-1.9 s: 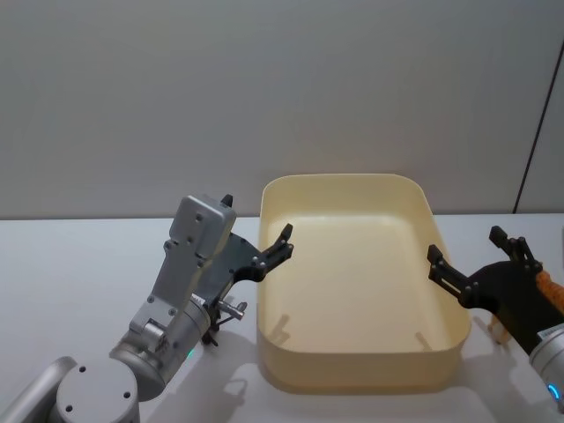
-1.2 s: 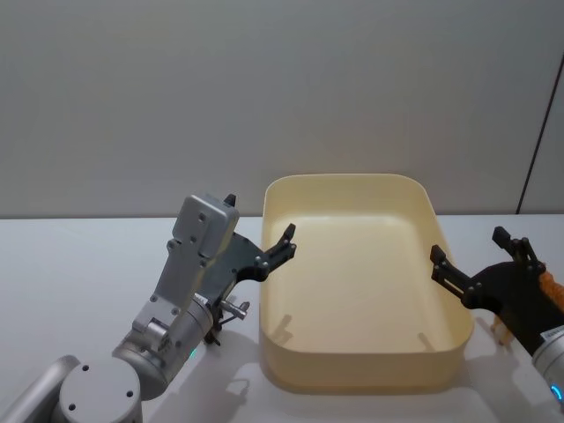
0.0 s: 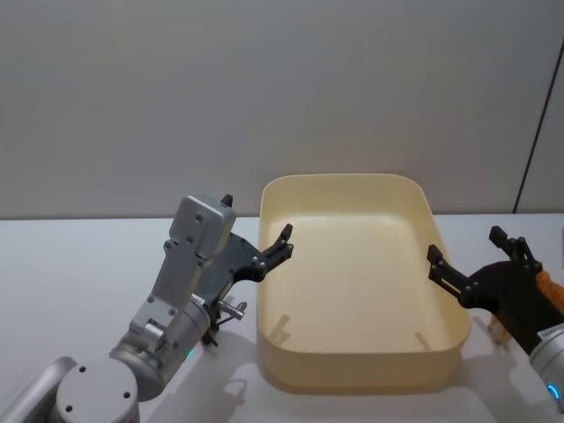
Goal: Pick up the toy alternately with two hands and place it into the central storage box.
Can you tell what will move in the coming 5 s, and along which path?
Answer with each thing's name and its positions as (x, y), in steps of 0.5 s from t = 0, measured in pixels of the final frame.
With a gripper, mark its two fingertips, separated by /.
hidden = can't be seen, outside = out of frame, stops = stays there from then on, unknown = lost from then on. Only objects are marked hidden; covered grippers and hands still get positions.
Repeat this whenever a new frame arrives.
yellow toy cow: (504, 302) (504, 302) (504, 302) (504, 302) (504, 302) (504, 302) (505, 300) (499, 295) (501, 270) (513, 223) (485, 236)
robot's right gripper: (432, 247)/(491, 229) (438, 244)/(498, 224) (473, 254)/(535, 234) (497, 276)/(560, 261) (488, 287)/(548, 276) (476, 304)/(534, 292) (482, 309)/(522, 301) (493, 309)/(511, 305) (495, 290)/(514, 286) (509, 242)/(530, 238) (469, 209)/(489, 202)

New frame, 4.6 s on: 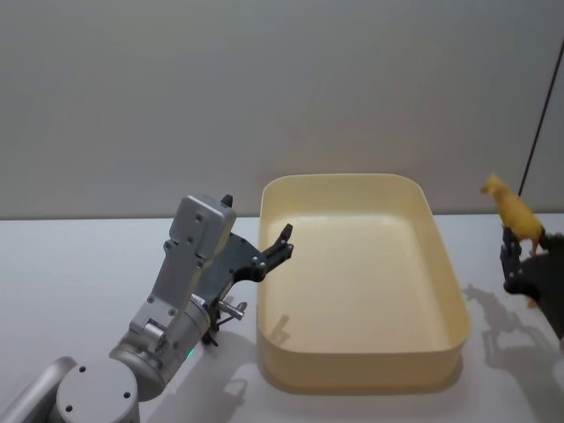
yellow toy cow: (516, 212) (478, 241) (440, 271) (402, 300) (400, 300) stops
orange toy tiger: (546, 290) (546, 290) (546, 290) (546, 290) (546, 290) (546, 290) (546, 290) (546, 290) (546, 290) (545, 289) (531, 266)
robot's right gripper: (508, 229)/(530, 224) (452, 209)/(471, 202) (380, 221)/(419, 203) (413, 222)/(471, 198) (501, 226)/outside (543, 259)/outside (551, 284)/outside (540, 290)/outside (527, 293)/outside (532, 292)/(550, 288) (524, 277)/(542, 273)

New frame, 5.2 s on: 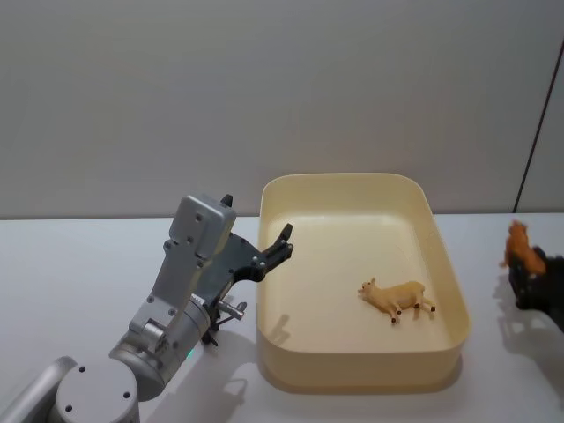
yellow toy cow: (397, 299) (397, 299) (397, 299) (403, 295) (405, 308) (407, 311) stops
orange toy tiger: (522, 251) (460, 228) (398, 205) (316, 311) (305, 315) stops
robot's left gripper: (226, 201)/(283, 228) (226, 201)/(283, 228) (226, 201)/(283, 228) (226, 200)/(283, 228) (226, 201)/(283, 228) (226, 201)/(283, 228) (222, 202)/(279, 229) (189, 226)/(247, 248) (170, 264)/(227, 284) (168, 289)/(223, 304) (175, 304)/(227, 317)
robot's right gripper: (514, 256)/(532, 251) (465, 199)/(483, 193) (390, 194)/(406, 187) (347, 214)/(381, 196) (373, 197)/(425, 174) (417, 176)/(472, 156) (430, 169)/(486, 150) (434, 167)/(490, 148) stops

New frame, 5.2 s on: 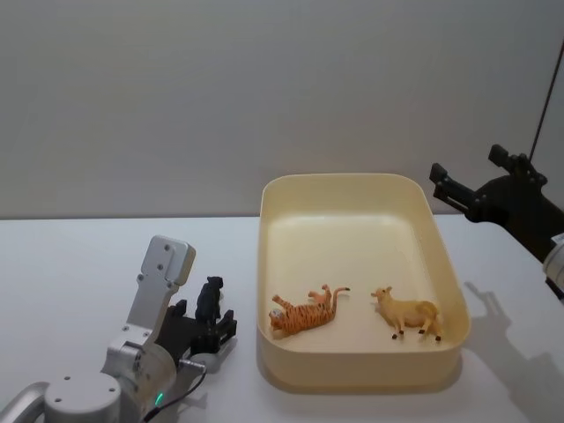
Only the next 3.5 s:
black toy panther: (209, 308) (209, 305) (197, 286) (182, 242) (211, 221) (264, 208) (303, 218) (326, 250)
robot's left gripper: (180, 307)/(225, 317) (194, 312)/(215, 317) (186, 299)/(201, 301) (169, 257)/(185, 259) (200, 230)/(215, 236) (249, 210)/(262, 219) (287, 190)/(305, 211) (292, 176)/(324, 220)

